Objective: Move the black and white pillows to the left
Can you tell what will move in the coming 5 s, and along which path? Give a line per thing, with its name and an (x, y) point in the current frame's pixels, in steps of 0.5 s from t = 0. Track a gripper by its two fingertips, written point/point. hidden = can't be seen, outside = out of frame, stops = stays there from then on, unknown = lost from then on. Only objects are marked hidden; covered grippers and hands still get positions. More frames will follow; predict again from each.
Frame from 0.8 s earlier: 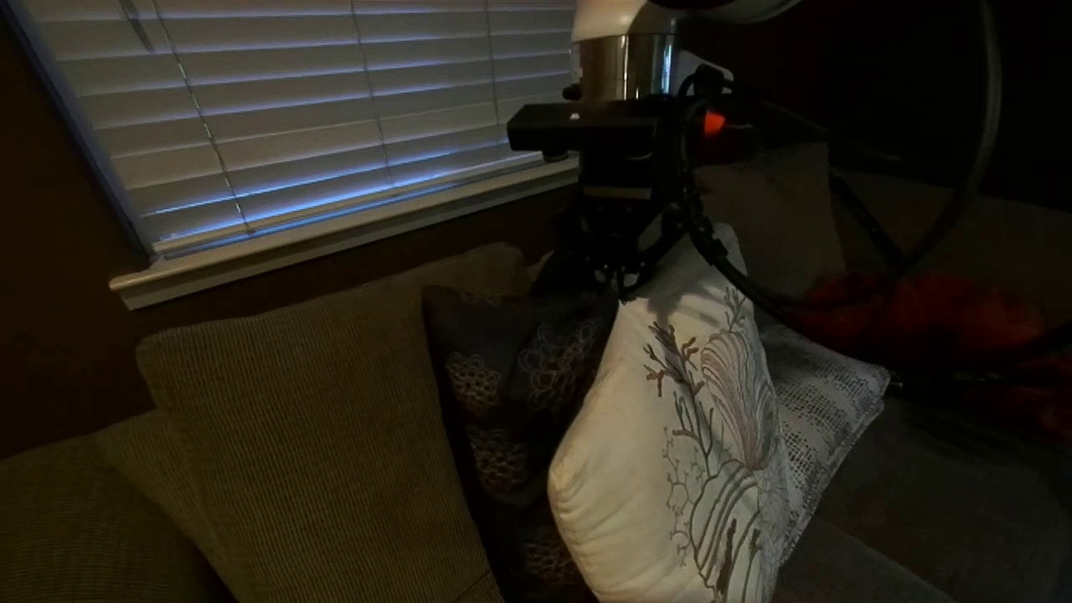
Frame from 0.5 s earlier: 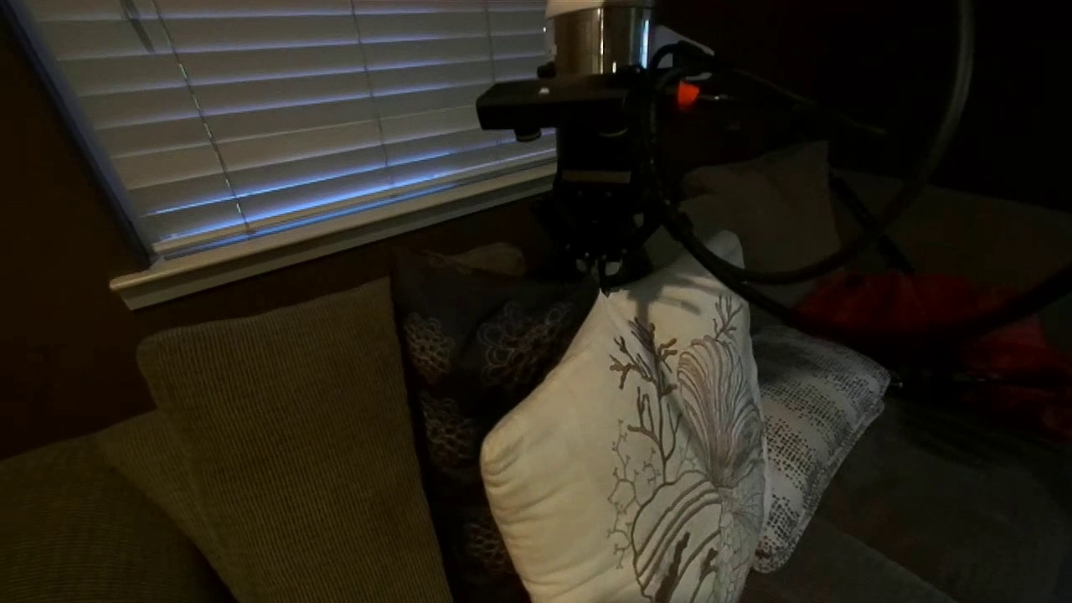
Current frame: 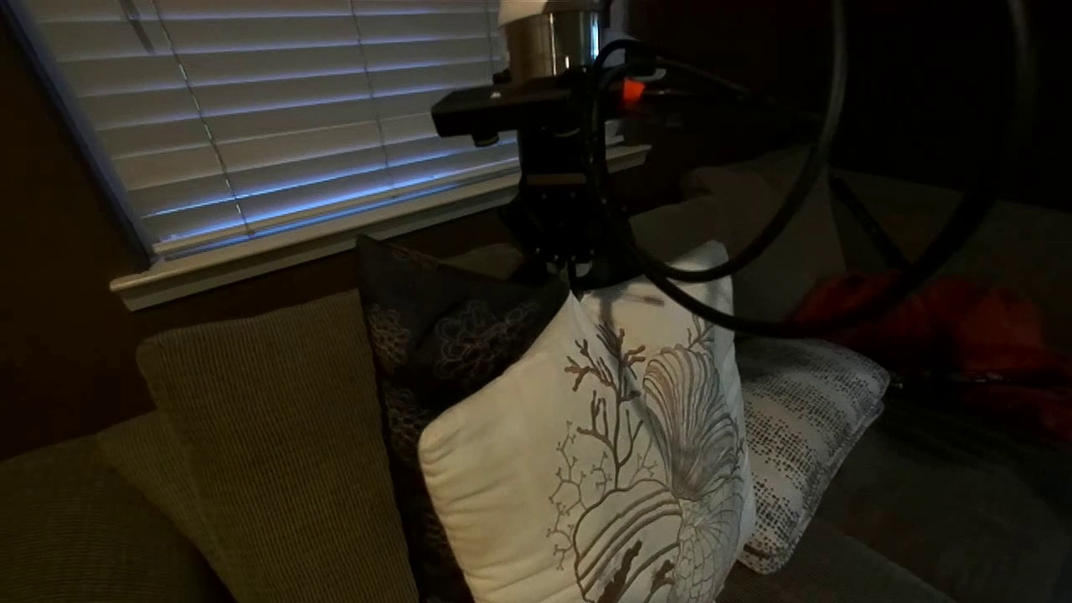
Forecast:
white coral-print pillow: (595, 456) (587, 460) (584, 463) (560, 487) (523, 524) (503, 541) (503, 534) (503, 527) (508, 524) (510, 536) (499, 573)
black floral pillow: (492, 407) (483, 415) (482, 415) (465, 427) (437, 446) (424, 457) (429, 459) (434, 462) (435, 468) (425, 485) (399, 516)
black robot gripper: (565, 291)/(578, 295) (552, 296)/(565, 301) (551, 298)/(565, 301) (535, 316)/(549, 319) (508, 345)/(524, 348) (492, 361)/(509, 364) (489, 363)/(505, 365) (485, 365)/(501, 366) (482, 369)/(497, 370) (466, 356)/(501, 352) (429, 307)/(518, 286)

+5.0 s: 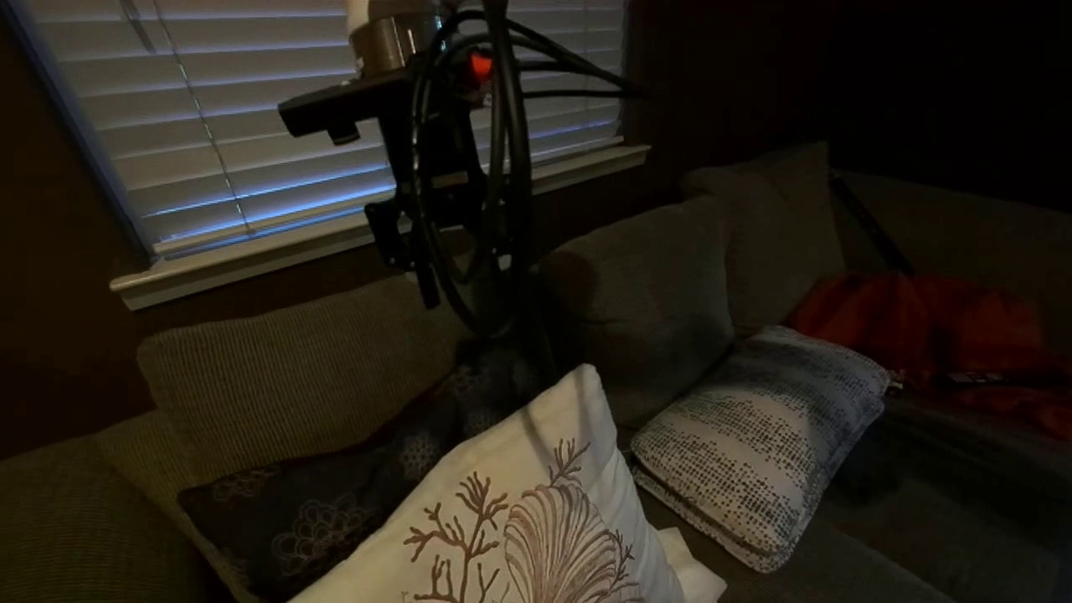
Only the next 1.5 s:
black robot gripper: (429, 307)/(518, 286) (482, 294)/(579, 266) (507, 253)/(612, 215) (523, 224)/(633, 179)

